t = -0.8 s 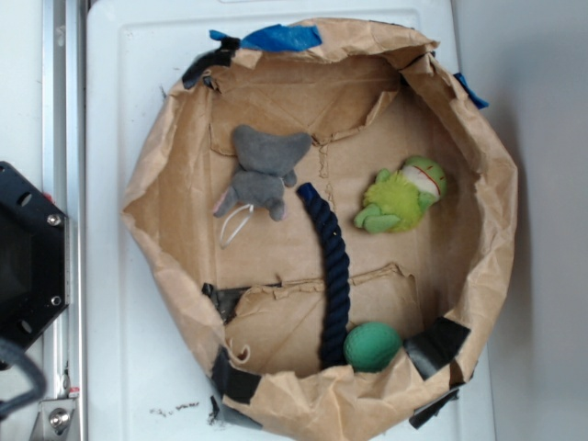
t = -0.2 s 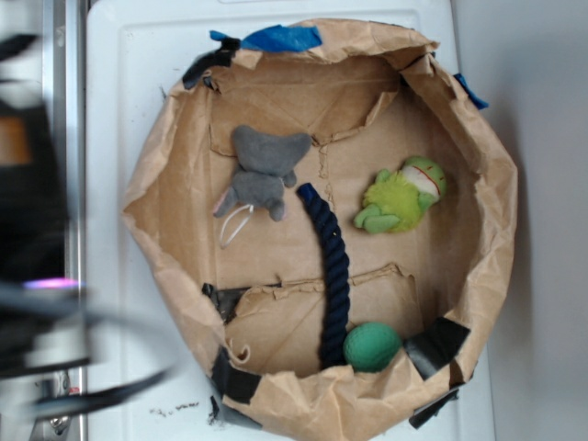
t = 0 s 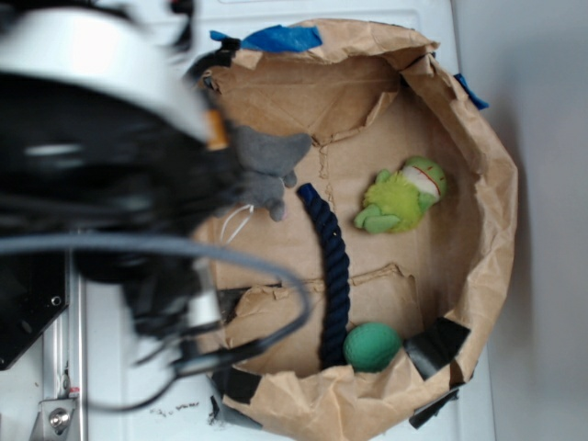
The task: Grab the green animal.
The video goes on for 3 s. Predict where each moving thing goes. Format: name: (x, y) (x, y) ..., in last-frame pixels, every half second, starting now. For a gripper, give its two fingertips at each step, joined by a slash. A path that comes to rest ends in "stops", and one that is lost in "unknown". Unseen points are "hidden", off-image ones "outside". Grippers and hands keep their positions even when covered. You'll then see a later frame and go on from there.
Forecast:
green plush frog: (402, 195) (402, 195) (404, 195) (409, 194) (416, 193) (403, 185) (358, 172)
robot's right gripper: (172, 187)/(187, 315) (287, 177)/(317, 276) (348, 176)/(384, 257) (388, 181)/(417, 254) (402, 191)/(428, 254) (396, 202)/(413, 248) (348, 178)/(367, 232)

